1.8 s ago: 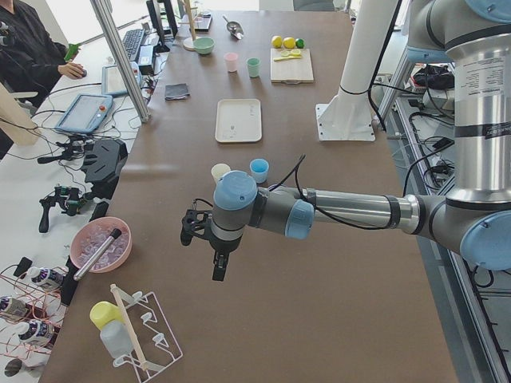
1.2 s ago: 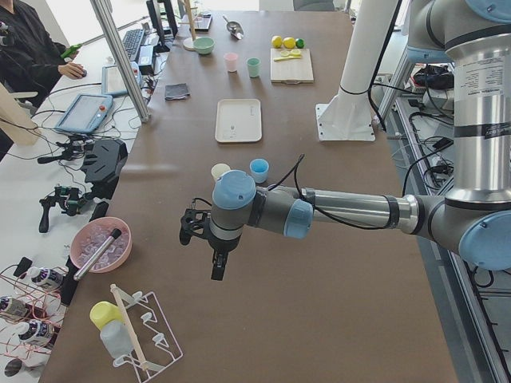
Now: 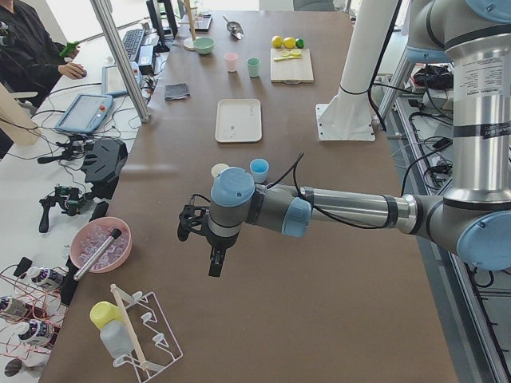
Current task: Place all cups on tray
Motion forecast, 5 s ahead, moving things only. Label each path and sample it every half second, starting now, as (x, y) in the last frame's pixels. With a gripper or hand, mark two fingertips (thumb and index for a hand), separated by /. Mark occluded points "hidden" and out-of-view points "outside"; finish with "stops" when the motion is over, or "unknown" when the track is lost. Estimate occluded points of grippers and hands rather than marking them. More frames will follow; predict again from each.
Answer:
person's nearer hand (right): (81, 68)/(85, 72) (81, 68)/(85, 72) (81, 68)/(85, 72) (81, 68)/(85, 72) (81, 68)/(85, 72) (81, 68)/(85, 72) (81, 68)/(85, 72) (81, 68)/(85, 72) (80, 68)/(85, 71) (80, 66)/(84, 69) (82, 52)/(88, 53)
robot's left gripper: (214, 272)/(220, 243) (209, 270)/(215, 241) (208, 270)/(214, 241) (202, 270)/(208, 241) (193, 265)/(199, 236) (184, 246)/(192, 219) (184, 232)/(191, 206) (184, 231)/(191, 205) (184, 230)/(191, 205) (184, 229)/(191, 203) (186, 224)/(193, 198)
robot's right gripper: outside outside outside (254, 0)/outside (251, 2)/outside (241, 17)/(240, 11) (240, 36)/(241, 30) (249, 54)/(249, 47) (251, 61)/(251, 54) (254, 67)/(254, 60) (252, 66)/(252, 65)

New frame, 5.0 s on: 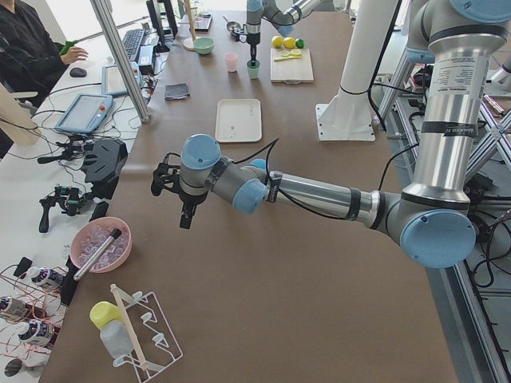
green cup: (253, 69) (246, 70) (240, 71) (237, 75) (238, 82) (239, 90) (240, 94) (240, 96) (240, 100) (240, 102) hidden
blue cup: (259, 171) (259, 171) (259, 171) (259, 171) (259, 171) (259, 171) (259, 171) (259, 170) (260, 166) (255, 154) (242, 128)
person's nearer hand (right): (81, 52)/(88, 53) (88, 48)/(94, 48) (94, 44)/(100, 43) (95, 43)/(101, 42) (92, 45)/(98, 45) (89, 48)/(95, 49) stops
robot's left gripper: (186, 224)/(193, 198) (186, 209)/(192, 183) (211, 185)/(214, 163) (231, 176)/(232, 155) (242, 174)/(243, 156) (249, 176)/(251, 158) (253, 180)/(255, 162) (260, 183)/(261, 167) (262, 176)/(262, 174) (257, 161)/(257, 161) (241, 128)/(241, 127)
robot's right gripper: (252, 66)/(252, 65) (245, 62)/(245, 62) (238, 64)/(239, 64) (233, 74)/(233, 74) (235, 84)/(235, 83) (239, 89)/(239, 88) (239, 91)/(240, 91) (239, 91)/(240, 91) (240, 93)/(240, 93) (238, 95)/(239, 89) (229, 83)/(232, 76)

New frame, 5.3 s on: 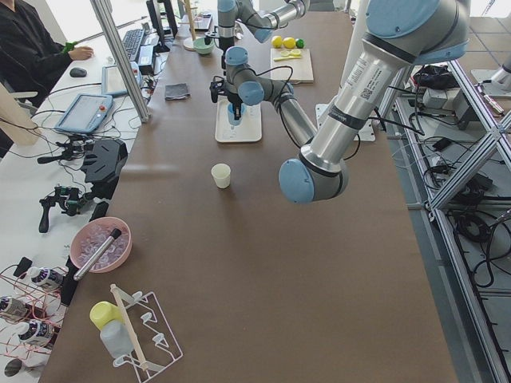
pink cup: hidden hidden hidden (231, 62) (231, 62) hidden hidden hidden hidden (226, 73) (225, 76)
blue cup: (235, 114) (240, 118) (245, 121) (249, 124) stops
robot's left gripper: (236, 120)/(236, 119) (246, 121)/(246, 121) (252, 126)/(252, 125) (248, 124)/(248, 116) (242, 120)/(241, 105) (239, 118)/(238, 103) (236, 114)/(236, 98) (223, 122)/(225, 107) (209, 155)/(215, 139) (206, 177)/(213, 160) (209, 188)/(215, 171)
robot's right gripper: (225, 76)/(228, 69) (222, 58)/(225, 51) (222, 48)/(224, 41) (223, 48)/(225, 39) (228, 55)/(228, 46) (229, 60)/(229, 52) (230, 61)/(230, 59) (226, 51)/(226, 51) (224, 57)/(225, 57) (226, 69)/(226, 69) (226, 74)/(226, 73)

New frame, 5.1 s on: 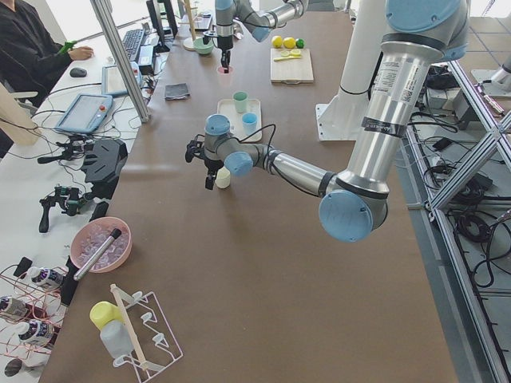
pink cup: (225, 77) (226, 83) (226, 90) hidden hidden hidden hidden hidden hidden (226, 102) (226, 102)
cream cup: (221, 176) (221, 170) (220, 165) (216, 146) (212, 126) (220, 122) (228, 119) (229, 122) (229, 124) hidden (229, 124)
robot's left gripper: (211, 189)/(216, 172) (218, 186)/(222, 171) (218, 171)/(218, 169) (211, 139)/(211, 139) (213, 128)/(213, 127) (223, 125)/(223, 125) (227, 124)/(227, 123) (227, 127)/(227, 124) (210, 128)/(215, 114) (184, 148)/(191, 133) (172, 180)/(180, 163)
robot's right gripper: (226, 76)/(226, 75) (227, 84)/(227, 84) (226, 89)/(226, 89) (227, 93)/(227, 93) (226, 96)/(226, 95) (214, 85)/(216, 79) (208, 72)/(212, 66) (211, 61)/(213, 55) (213, 49)/(215, 43) (214, 34)/(215, 26) (226, 14)/(225, 6)

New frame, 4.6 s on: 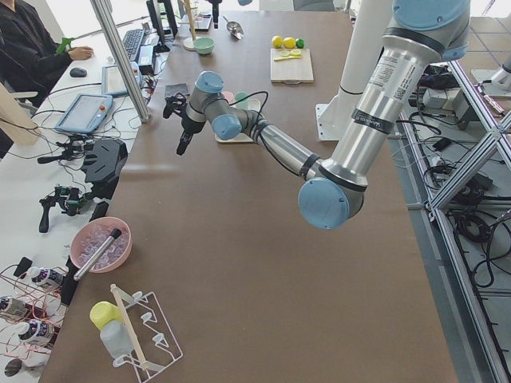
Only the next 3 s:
robot's left gripper: (180, 153)/(187, 137) (170, 187)/(179, 169) (163, 245)/(176, 222) (178, 261)/(187, 232) (184, 263)/(193, 234) stops
robot's right gripper: (215, 30)/(215, 22) (229, 12)/(228, 3) (247, 1)/outside (255, 1)/outside stops

